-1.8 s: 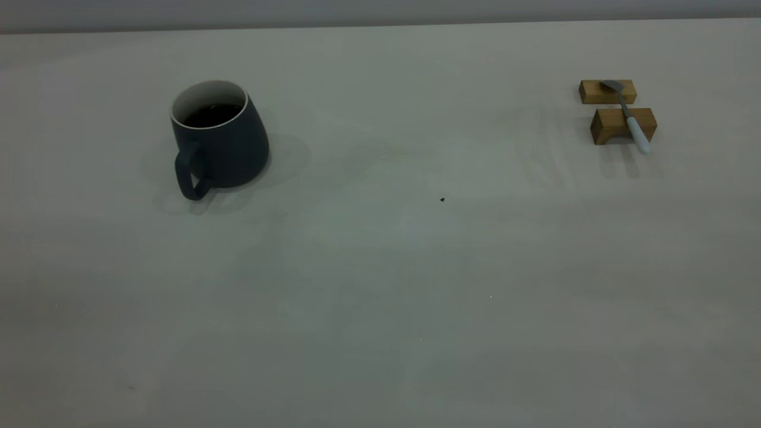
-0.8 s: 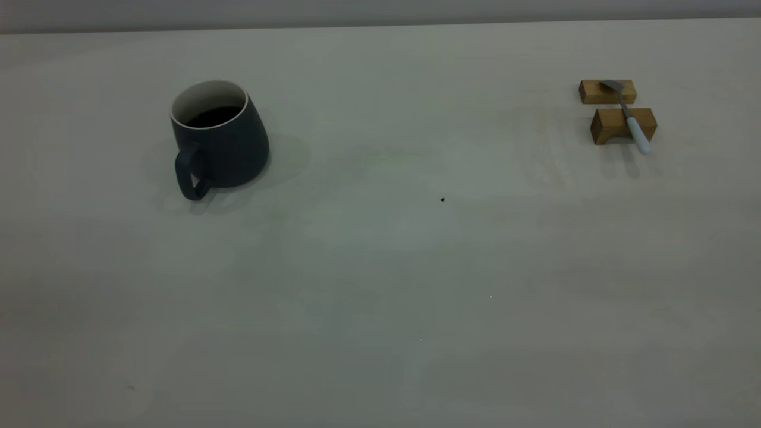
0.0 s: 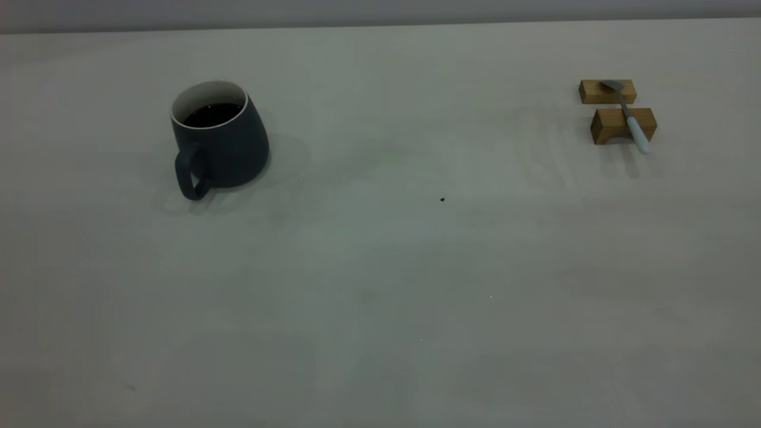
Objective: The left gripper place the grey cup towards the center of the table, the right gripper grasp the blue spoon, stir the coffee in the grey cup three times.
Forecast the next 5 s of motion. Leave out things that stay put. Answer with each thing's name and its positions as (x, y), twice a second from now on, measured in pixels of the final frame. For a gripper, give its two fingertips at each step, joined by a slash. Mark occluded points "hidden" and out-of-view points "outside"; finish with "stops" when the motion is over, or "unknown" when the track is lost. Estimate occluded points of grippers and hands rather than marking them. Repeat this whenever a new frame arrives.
dark grey cup: (220, 137) (220, 137) (220, 137) (220, 137) (232, 136) (249, 135) (267, 135) (320, 133) (396, 131) stops
robot's left gripper: outside outside (68, 81)/(122, 93) (136, 151)/(183, 162) (165, 156)/(211, 166) (181, 165)/(203, 169) (211, 156)/(226, 160) (289, 154)/(302, 160) (361, 152)/(374, 159) (339, 147)/(385, 171) (256, 29)/(297, 52)

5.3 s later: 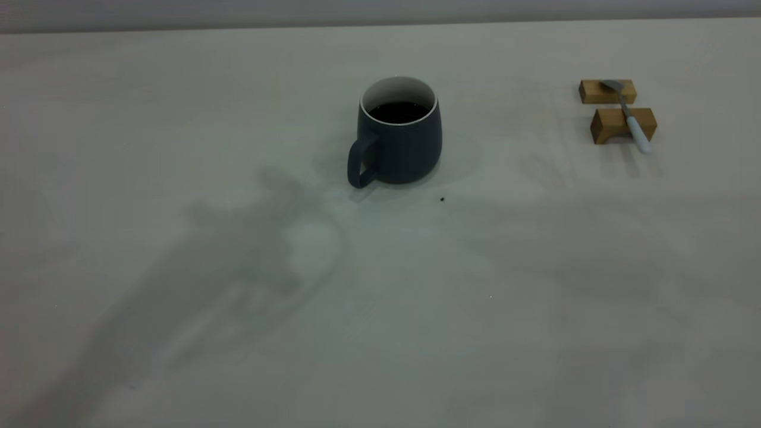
robot's right gripper: outside outside outside outside outside outside outside outside outside outside (680, 131)/(741, 125)

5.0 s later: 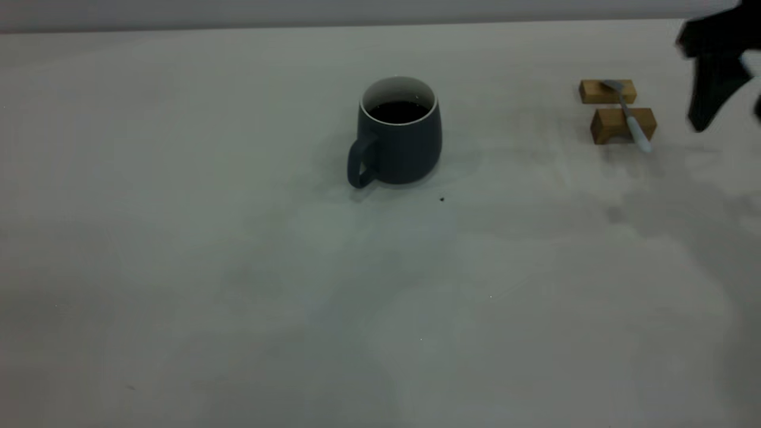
blue-handled spoon: (629, 117) (629, 117) (629, 117) (626, 106) (593, 26) hidden hidden (366, 47) (380, 60) (394, 74) (405, 85)
robot's right gripper: (689, 128)/(751, 122) (626, 144)/(678, 136) (617, 158)/(665, 148) (634, 156)/(645, 154) (579, 55)/(591, 56) outside outside outside/(327, 8) (351, 35)/(353, 45) (371, 45)/(372, 55) (368, 44)/(369, 51)

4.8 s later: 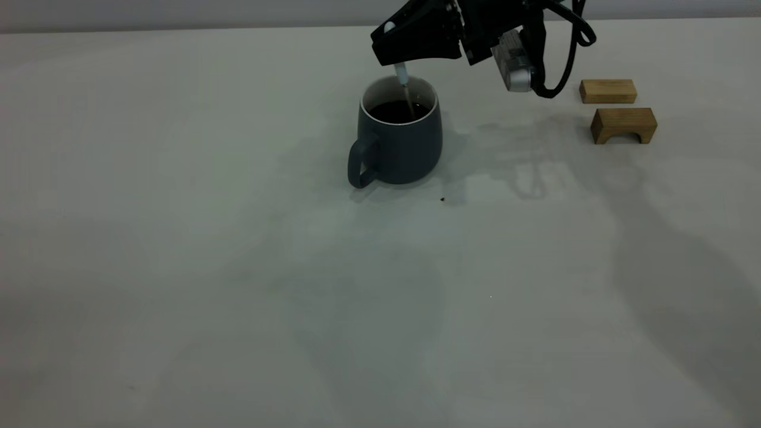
blue-handled spoon: (404, 83) (406, 88) (408, 93) (390, 87) (399, 92) (391, 92) (397, 90) (401, 105) (400, 123) stops
robot's right gripper: (383, 48)/(384, 55) (357, 40)/(359, 50) (388, 58)/(389, 66) (357, 46)/(358, 56) (389, 57)/(390, 65) (358, 50)/(360, 59) (379, 51)/(381, 61) (384, 64)/(389, 81) (380, 67)/(401, 112) (463, 50)/(508, 80) outside

